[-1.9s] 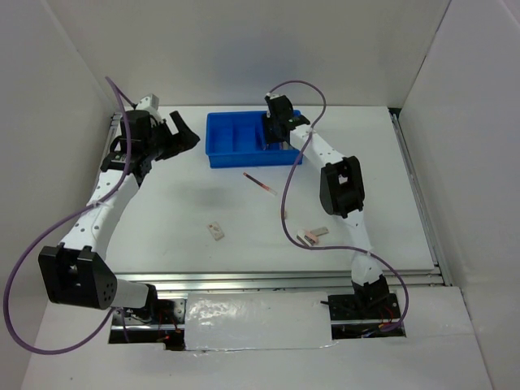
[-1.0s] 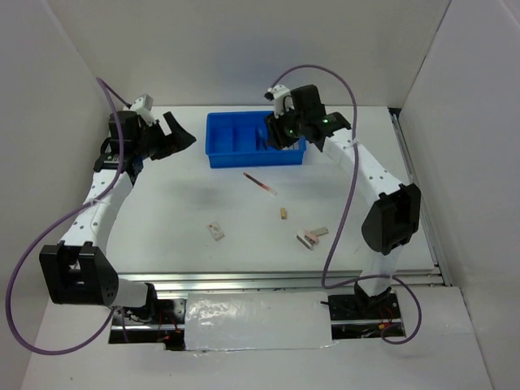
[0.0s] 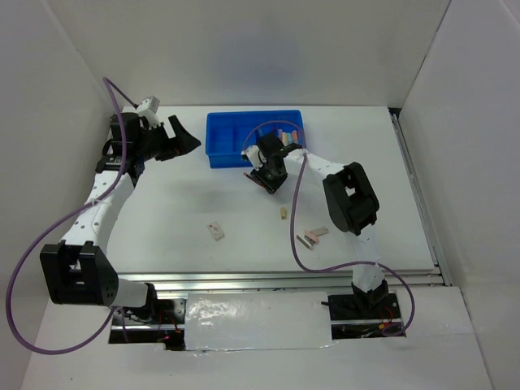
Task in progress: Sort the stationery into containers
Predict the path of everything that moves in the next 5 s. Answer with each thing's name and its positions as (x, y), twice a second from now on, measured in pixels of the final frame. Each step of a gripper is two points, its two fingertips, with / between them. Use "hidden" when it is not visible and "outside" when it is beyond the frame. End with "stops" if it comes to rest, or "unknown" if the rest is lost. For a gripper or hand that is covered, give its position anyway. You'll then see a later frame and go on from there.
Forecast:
orange-red pen with clear cap: (260, 184) (260, 192) (260, 224) (253, 230) (253, 230) (253, 230) (254, 230) (250, 230) (249, 233) (248, 234) hidden
robot's left gripper: (180, 147)/(199, 141) (183, 147)/(201, 147) (212, 180)/(214, 197) (202, 176)/(209, 199) (192, 170)/(207, 188) (186, 164)/(203, 181) (197, 176)/(207, 198) (243, 227)/(234, 245) (257, 234)/(246, 247) (252, 234)/(249, 238) (261, 229)/(260, 232)
robot's right gripper: (269, 192)/(274, 187) (272, 197)/(272, 196) (266, 204)/(266, 204) (265, 224)/(268, 220) (251, 223)/(256, 220) (248, 221)/(252, 220) (250, 219)/(250, 219) (242, 220)/(242, 220) (237, 226)/(237, 226) (238, 229)/(238, 229) (257, 167)/(262, 168)

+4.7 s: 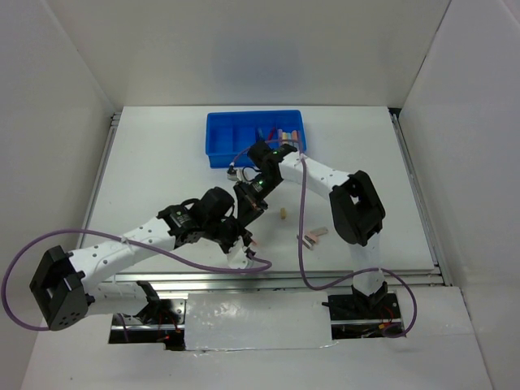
orange-red pen with clear cap: (247, 234) hidden (253, 108) (268, 118) (266, 132) (275, 138) stops
robot's left gripper: (251, 236)/(249, 238) (265, 202)/(265, 205) (254, 111)/(257, 111) (269, 121)/(271, 121) (265, 133)/(268, 133) (254, 120)/(267, 120) (188, 126)/(201, 148) (204, 226)/(196, 248) (224, 220)/(212, 237) (220, 228)/(212, 237) (219, 204)/(218, 212)
robot's right gripper: (238, 229)/(238, 229) (299, 134)/(305, 135) (327, 150)/(335, 152) (328, 151)/(336, 153) (326, 157)/(334, 159) (325, 158)/(334, 159) (305, 177)/(316, 175) (303, 181)/(315, 178) (303, 181)/(320, 177) (308, 178)/(326, 175) (307, 178)/(325, 175)

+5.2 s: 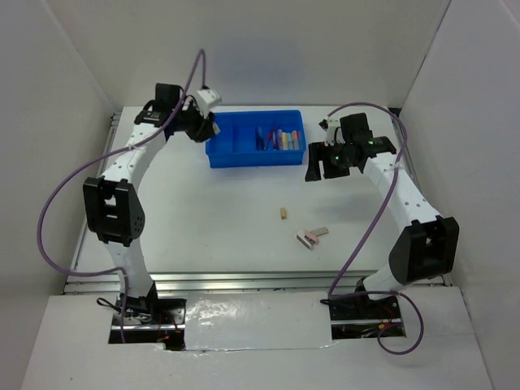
small white staple box: (214, 128) hidden (227, 124) (221, 139) stops
pink mini stapler: (307, 239) (307, 239) (307, 239) (307, 239) (307, 239) (307, 239) (307, 239) (307, 239) (303, 234) (286, 215) (271, 207)
robot's left gripper: (212, 130)/(217, 136) (221, 121)/(229, 122) (213, 125)/(222, 125) (210, 128)/(226, 129) (205, 133)/(222, 137) (201, 151)/(219, 155) (200, 150)/(218, 154) (200, 150)/(219, 154) (200, 155)/(216, 157) (219, 176)/(231, 182) (227, 180)/(239, 188)
robot's right gripper: (307, 179)/(324, 176) (307, 179)/(325, 177) (308, 181)/(325, 179) (309, 190)/(324, 186) (318, 228)/(322, 224) (305, 247)/(310, 242) (302, 246)/(307, 240) (305, 244)/(307, 241) (302, 245)/(302, 244) (287, 221)/(287, 220) (274, 206)/(274, 205)

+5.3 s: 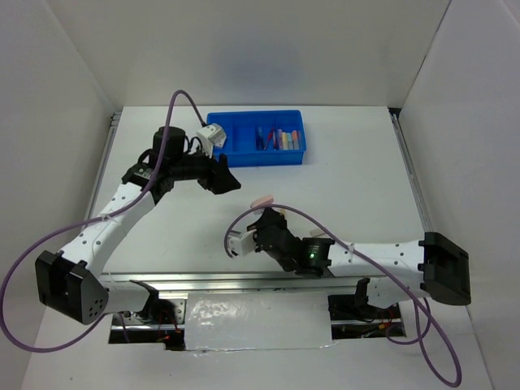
pink mini stapler: (262, 204) (261, 210) (261, 210) (261, 210) (261, 210) (259, 203) (247, 177) (228, 129) (227, 124) hidden hidden
robot's left gripper: (230, 176)/(241, 185) (245, 189)/(252, 203) (256, 195)/(262, 211) (260, 195)/(266, 209) (263, 204)/(267, 212) (265, 203)/(266, 208) (248, 176)/(252, 180) (221, 108)/(227, 109) (219, 127)/(226, 127) (220, 131)/(226, 132) (219, 137)/(225, 137)
robot's right gripper: (266, 209)/(266, 208) (265, 214)/(265, 213) (265, 215)/(265, 214) (266, 215)/(266, 214) (266, 216)/(266, 215) (268, 221)/(266, 210) (274, 218)/(275, 195) (307, 151)/(332, 132) (313, 176)/(338, 163) stops

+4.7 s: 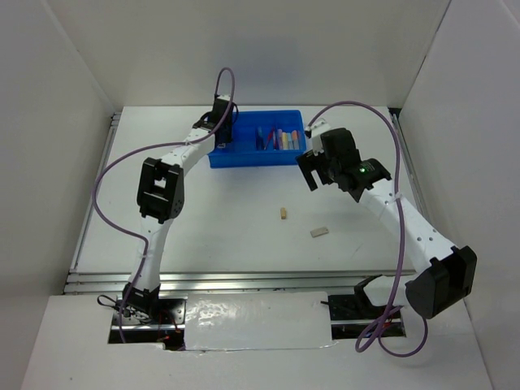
robot's left gripper: (219, 136)/(225, 136) (218, 137)/(226, 138) (219, 141)/(227, 141) (215, 113)/(224, 113) (188, 140)/(206, 138) (173, 144)/(190, 139) (175, 148)/(192, 143) (177, 151)/(196, 147) (177, 149)/(196, 145) (175, 151)/(194, 148) (182, 152)/(199, 151)
robot's right gripper: (311, 177)/(337, 163) (310, 177)/(335, 163) (309, 176)/(335, 162) (306, 178)/(330, 164) (279, 215)/(298, 204) (277, 222)/(289, 219) (283, 213)/(285, 213) (262, 109)/(264, 108) (252, 125)/(253, 124) (241, 129)/(256, 125) (249, 117)/(259, 115)

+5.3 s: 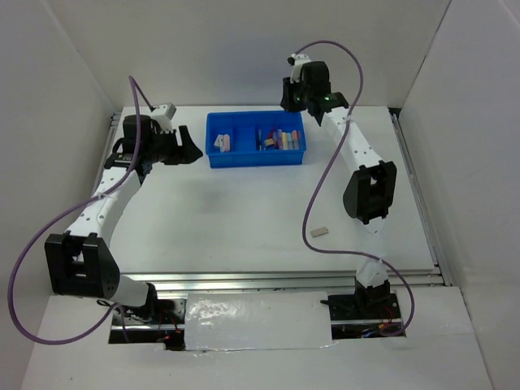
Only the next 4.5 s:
robot's left gripper: (184, 153)/(202, 153) (180, 158)/(202, 158) (174, 157)/(197, 159) (173, 144)/(196, 148) (174, 156)/(196, 159) (166, 168)/(188, 168) (163, 166)/(185, 165) stops
robot's right gripper: (280, 105)/(284, 104) (285, 133)/(306, 130) (293, 130)/(312, 126) (283, 101)/(289, 98) (256, 134)/(262, 130) (259, 142)/(269, 136) (261, 145)/(270, 140) (261, 146)/(272, 140) (267, 144)/(270, 142) (270, 142)/(270, 142)

